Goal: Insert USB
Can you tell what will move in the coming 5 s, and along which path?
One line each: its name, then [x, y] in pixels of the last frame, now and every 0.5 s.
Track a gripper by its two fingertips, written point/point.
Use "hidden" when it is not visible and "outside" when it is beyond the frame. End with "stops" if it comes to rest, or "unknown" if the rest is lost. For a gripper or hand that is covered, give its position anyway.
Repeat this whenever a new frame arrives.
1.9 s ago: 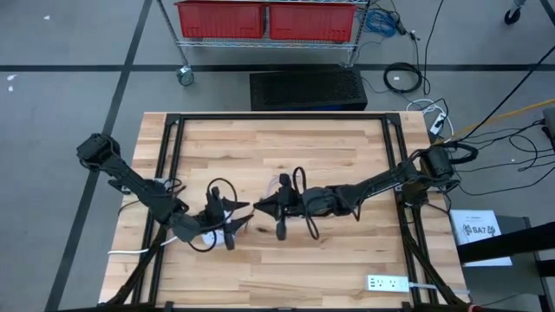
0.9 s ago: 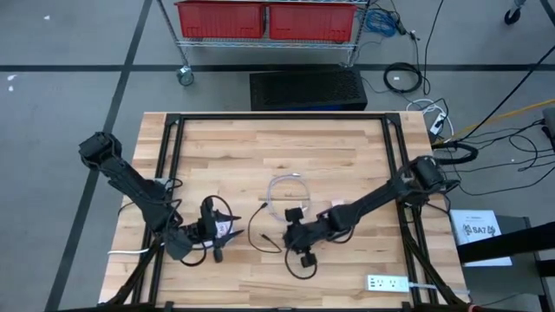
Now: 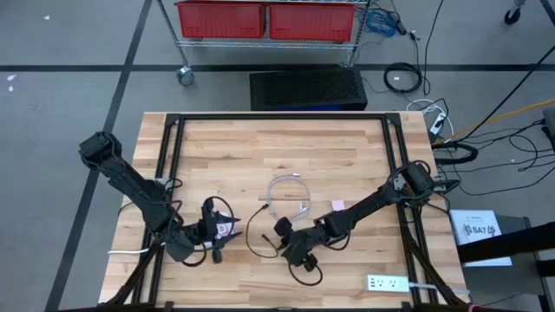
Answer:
black USB cable: [258, 235] [258, 235] [258, 236] [258, 236] [252, 236] [249, 235] [250, 233] [250, 229] [250, 222] [249, 216] [249, 215]
robot's left gripper: [241, 220]/[243, 232] [241, 220]/[243, 232] [241, 220]/[243, 232] [242, 219]/[244, 231] [242, 220]/[244, 232] [237, 221]/[240, 234] [247, 225]/[249, 238] [252, 228]/[253, 235] [250, 228]/[250, 228] [247, 220]/[247, 221] [247, 218]/[247, 218]
robot's right gripper: [280, 254]/[277, 249] [278, 258]/[274, 252] [277, 257]/[276, 255] [273, 263]/[268, 256] [258, 248]/[258, 248] [251, 227]/[251, 227] [251, 224]/[251, 224] [254, 223]/[254, 223] [256, 222]/[256, 219] [279, 200]/[280, 189] [278, 206]/[279, 196]

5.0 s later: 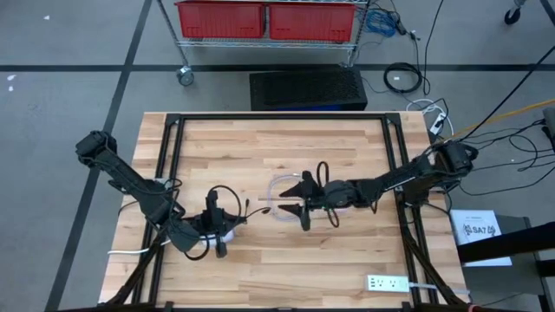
black USB cable: [249, 215] [250, 213] [246, 214] [252, 219] [251, 218] [250, 218] [241, 214] [225, 209] [211, 208] [203, 211] [201, 219]
robot's left gripper: [247, 218]/[247, 218] [248, 216]/[248, 216] [242, 220]/[242, 220] [242, 222]/[243, 229] [247, 225]/[250, 240] [254, 225]/[257, 234] [242, 223]/[242, 223] [222, 205]/[222, 205] [208, 206]/[208, 206] [203, 212]/[203, 212] [205, 222]/[205, 223]
robot's right gripper: [278, 206]/[279, 196] [264, 211]/[265, 203] [264, 207]/[264, 207] [263, 206]/[263, 206] [262, 204]/[262, 204] [262, 204]/[262, 204] [263, 205]/[263, 205] [251, 211]/[251, 211] [223, 232]/[223, 232] [216, 232]/[216, 232] [219, 228]/[219, 228]

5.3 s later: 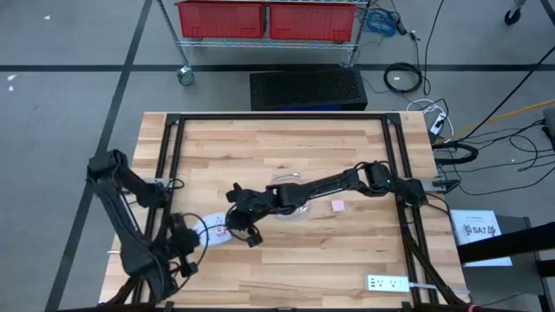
robot's left gripper: [199, 236]/[200, 236] [201, 240]/[201, 240] [207, 235]/[207, 236] [208, 235]/[208, 236] [215, 236]/[215, 236] [216, 237]/[216, 237] [217, 239]/[217, 239] [216, 239]/[217, 239] [216, 240]/[216, 241] [217, 243]/[217, 244] [204, 238]/[204, 239]
robot's right gripper: [226, 227]/[226, 227] [227, 227]/[227, 227] [220, 225]/[220, 224] [219, 222]/[219, 222] [222, 217]/[222, 216] [222, 218]/[222, 218] [222, 218]/[222, 218] [222, 216]/[222, 216] [227, 221]/[227, 221] [238, 234]/[238, 234] [243, 237]/[243, 237]

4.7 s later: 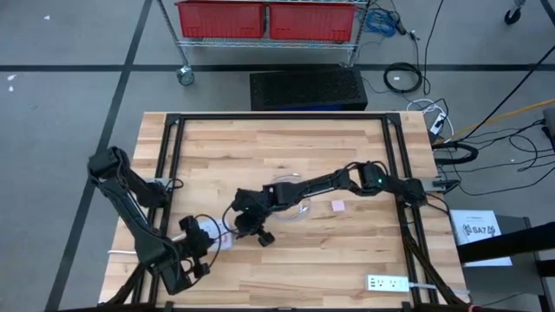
black USB cable: [206, 239] [206, 235] [217, 233] [225, 231] [230, 230] [238, 232] [245, 228] [247, 219] [252, 212] [257, 211] [260, 200]
robot's left gripper: [215, 239]/[215, 241] [203, 239]/[203, 240] [214, 241]/[214, 242] [222, 236]/[222, 237] [231, 235]/[231, 235] [239, 237]/[239, 238] [248, 232]/[248, 233] [247, 220]/[247, 221] [248, 216]/[248, 217] [248, 214]/[248, 216] [240, 206]/[242, 218]
robot's right gripper: [241, 236]/[240, 236] [245, 236]/[245, 236] [261, 230]/[260, 228] [281, 220]/[277, 208] [284, 213]/[283, 202] [275, 217]/[274, 205] [282, 222]/[281, 209] [283, 213]/[282, 200] [275, 215]/[274, 207] [275, 208]/[275, 208] [279, 189]/[279, 189]

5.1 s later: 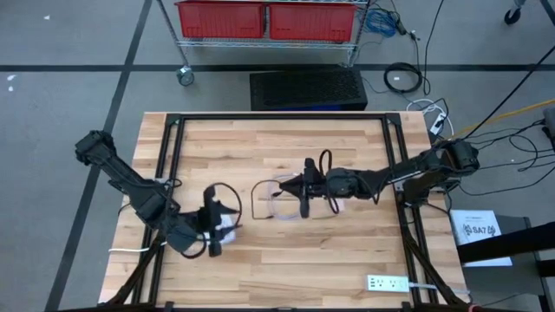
black USB cable: [261, 198] [266, 197] [264, 192] [260, 191] [255, 194] [250, 197] [247, 197] [246, 196] [245, 196] [248, 198] [251, 198]
robot's left gripper: [242, 210]/[244, 223] [263, 223]/[264, 231] [257, 213]/[257, 214] [248, 210]/[248, 210] [249, 213]/[249, 213] [256, 221]/[253, 229] [247, 211]/[245, 219] [249, 212]/[248, 220] [253, 202]/[253, 208] [257, 198]/[256, 208] [264, 200]/[262, 210]
robot's right gripper: [279, 186]/[279, 186] [279, 192]/[279, 192] [279, 190]/[279, 190] [279, 174]/[279, 174] [276, 181]/[276, 181] [257, 193]/[257, 193] [258, 191]/[258, 191] [257, 187]/[257, 187] [257, 195]/[257, 195] stops

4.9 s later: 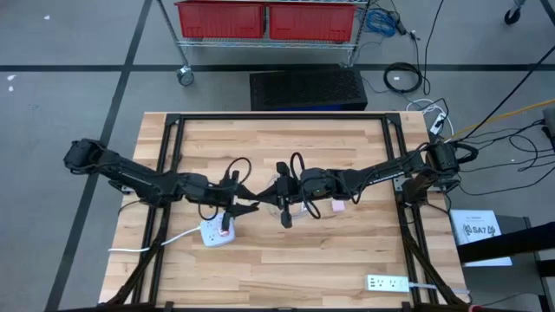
black USB cable: [250, 198] [254, 198] [258, 198] [253, 192] [249, 196] [245, 199] [245, 200] [244, 200] [243, 200] [241, 200] [238, 198]
robot's left gripper: [261, 198]/[259, 208] [268, 205]/[266, 213] [266, 209]/[266, 210] [262, 195]/[262, 196] [252, 192]/[252, 193] [249, 194]/[248, 195] [248, 193]/[248, 195] [250, 194]/[250, 199] [244, 196]/[243, 203] [244, 197]/[243, 203] [244, 196]/[244, 197]
robot's right gripper: [256, 198]/[256, 198] [256, 198]/[256, 198] [258, 199]/[258, 199] [270, 195]/[270, 188] [266, 204]/[266, 195] [243, 202]/[243, 193] [236, 197]/[236, 197] [236, 198]/[236, 198] [238, 199]/[238, 199] stops

